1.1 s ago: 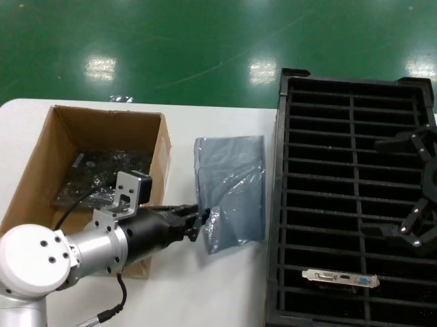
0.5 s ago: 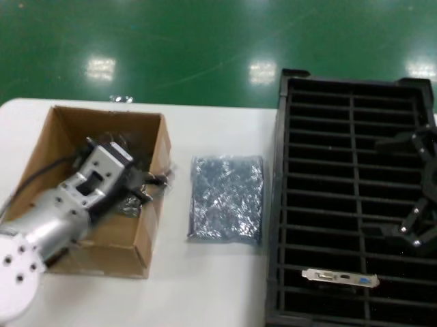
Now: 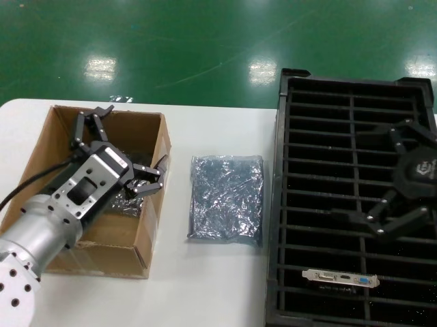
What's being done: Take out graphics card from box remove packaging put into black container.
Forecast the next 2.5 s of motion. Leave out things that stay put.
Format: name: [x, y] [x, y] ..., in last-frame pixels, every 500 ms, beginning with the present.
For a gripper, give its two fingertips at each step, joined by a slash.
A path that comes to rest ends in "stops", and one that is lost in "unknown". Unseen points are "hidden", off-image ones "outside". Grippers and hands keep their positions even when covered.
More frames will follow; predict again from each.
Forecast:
robot's left gripper: [116, 113]/[162, 155] [113, 118]/[174, 163] [104, 132]/[172, 169] [87, 155]/[159, 179] [67, 187]/[139, 198] [61, 199]/[133, 206]
robot's right gripper: [335, 218]/[356, 143] [301, 195]/[337, 131] [294, 178]/[345, 128] [315, 175]/[377, 143] [358, 194]/[430, 182] [374, 205]/outside

